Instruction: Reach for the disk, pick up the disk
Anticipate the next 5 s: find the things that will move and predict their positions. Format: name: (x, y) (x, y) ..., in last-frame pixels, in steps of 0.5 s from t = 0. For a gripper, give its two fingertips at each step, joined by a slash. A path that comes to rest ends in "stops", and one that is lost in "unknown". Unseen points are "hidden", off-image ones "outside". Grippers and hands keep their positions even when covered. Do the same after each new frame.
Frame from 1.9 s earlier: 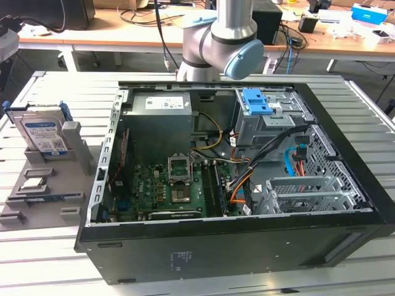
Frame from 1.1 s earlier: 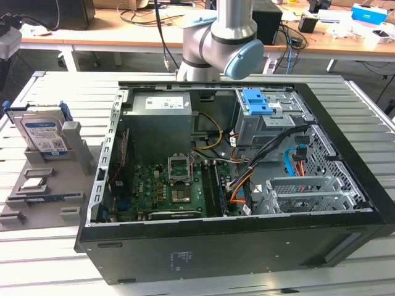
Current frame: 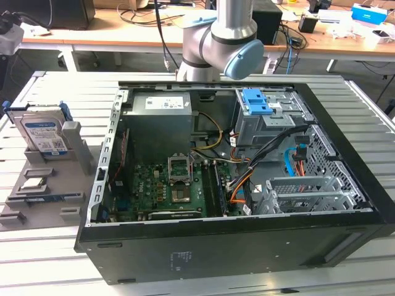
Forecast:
gripper: (8, 142)/(7, 142) (8, 142)/(7, 142) (7, 142)/(7, 143) (7, 143)/(7, 143) (7, 143)/(7, 143) (7, 143)/(7, 143) (7, 143)/(7, 143) (7, 143)/(7, 144) (7, 143)/(6, 144) (7, 142)/(6, 145) (10, 135)/(2, 151)

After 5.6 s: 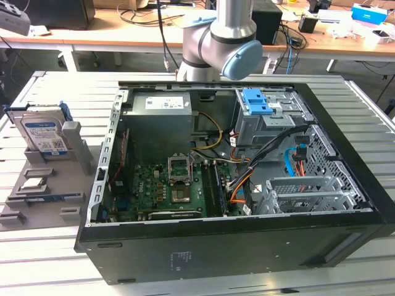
gripper: (14, 128)/(6, 143) (18, 121)/(11, 135) (22, 115)/(15, 128) (25, 110)/(18, 123) (27, 108)/(21, 120) (30, 109)/(24, 121) (28, 116)/(22, 129) (34, 120)/(28, 133) (37, 124)/(31, 137) (38, 127)/(33, 140) (40, 129)/(34, 142)

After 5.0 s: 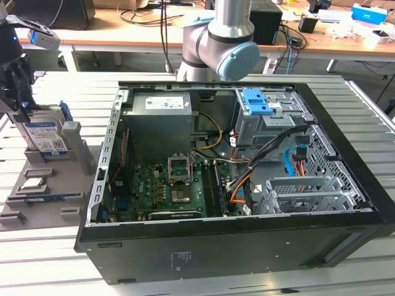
gripper: (40, 129)/(34, 142) (41, 130)/(36, 143) (43, 134)/(38, 146) (44, 136)/(39, 149) (44, 136)/(39, 149) (43, 138)/(40, 147) (43, 138)/(40, 147) (43, 138)/(40, 147) (43, 138)/(40, 147) (42, 135)/(38, 144) (39, 131)/(35, 140)

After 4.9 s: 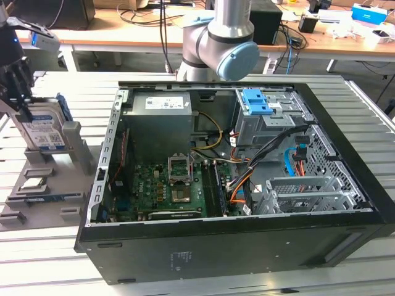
hard disk in blue caddy: (43, 126) (41, 122) (39, 117) (36, 113) (35, 109) (33, 104) (31, 99) (28, 94) (26, 88) (24, 83) (22, 78)
gripper: (40, 132)/(36, 141) (37, 128)/(34, 137) (34, 123)/(30, 132) (32, 120)/(28, 129) (29, 115)/(25, 124) (27, 111)/(22, 120) (24, 106)/(19, 115) (21, 101)/(16, 110) (17, 96)/(12, 104) (15, 92)/(10, 100) (12, 87)/(7, 95)

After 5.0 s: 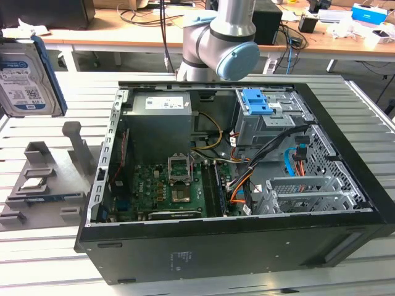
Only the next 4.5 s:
hard disk in blue caddy: (22, 78) (19, 73) (17, 68) (14, 62) (11, 54) (8, 46) (6, 39) (4, 31) (2, 23) (1, 18)
gripper: (12, 87)/(7, 95) (9, 82)/(3, 90) (5, 76)/outside (2, 71)/outside outside outside outside outside outside outside

